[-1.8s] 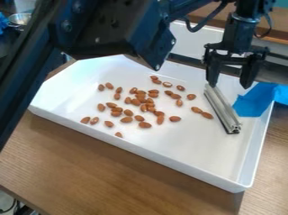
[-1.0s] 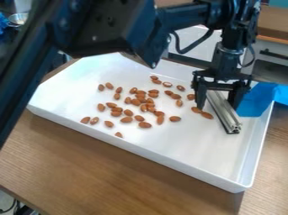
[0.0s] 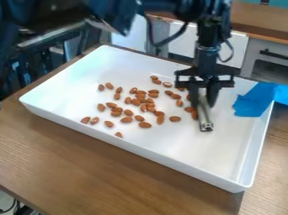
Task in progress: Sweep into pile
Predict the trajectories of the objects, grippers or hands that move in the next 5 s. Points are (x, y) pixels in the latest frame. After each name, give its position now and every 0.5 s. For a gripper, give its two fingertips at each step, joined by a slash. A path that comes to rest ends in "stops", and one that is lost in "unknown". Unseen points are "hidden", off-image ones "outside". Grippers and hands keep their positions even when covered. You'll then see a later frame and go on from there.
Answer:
silver aluminium bar: (202, 105) (176, 104) (147, 102) (110, 102) (88, 99) (109, 83) (158, 101) (153, 117) (131, 113) (115, 110) (98, 108)
brown almonds: (141, 104) (137, 104) (125, 108) (97, 108) (77, 105) (73, 104) stops
black robot gripper: (194, 107)/(211, 107) (168, 107)/(184, 105) (140, 107)/(156, 104) (102, 105)/(118, 103) (80, 105)/(97, 103) (102, 91)/(119, 87) (150, 106)/(167, 104) (143, 117)/(160, 119) (122, 113)/(137, 117) (105, 110)/(120, 114) (88, 106)/(103, 112)

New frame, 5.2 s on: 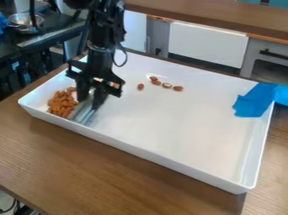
silver aluminium bar: (90, 105) (108, 96) (160, 82) (182, 97) (186, 99) (160, 89) (139, 86) (132, 86) (125, 86) (106, 92) (85, 101)
brown almonds: (69, 103) (71, 104) (72, 105) (72, 105) (72, 105) (72, 105) (73, 104) (73, 104) (74, 103) (72, 105) (65, 110)
black robot gripper: (81, 102)/(95, 110) (100, 92)/(115, 97) (152, 83)/(168, 85) (174, 98)/(189, 102) (178, 101)/(193, 104) (153, 92)/(167, 94) (133, 89)/(147, 88) (127, 89)/(140, 86) (122, 89)/(132, 83) (102, 97)/(114, 90) (80, 107)/(93, 99)

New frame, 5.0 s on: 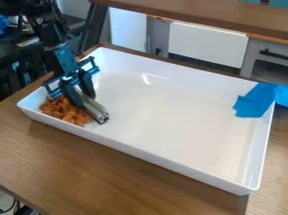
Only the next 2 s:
silver aluminium bar: (85, 101) (92, 85) (143, 83) (183, 91) (198, 105)
black robot gripper: (80, 107)/(93, 99) (88, 90)/(101, 82) (137, 85)/(151, 78) (177, 91)/(193, 86) (193, 101)/(209, 99)

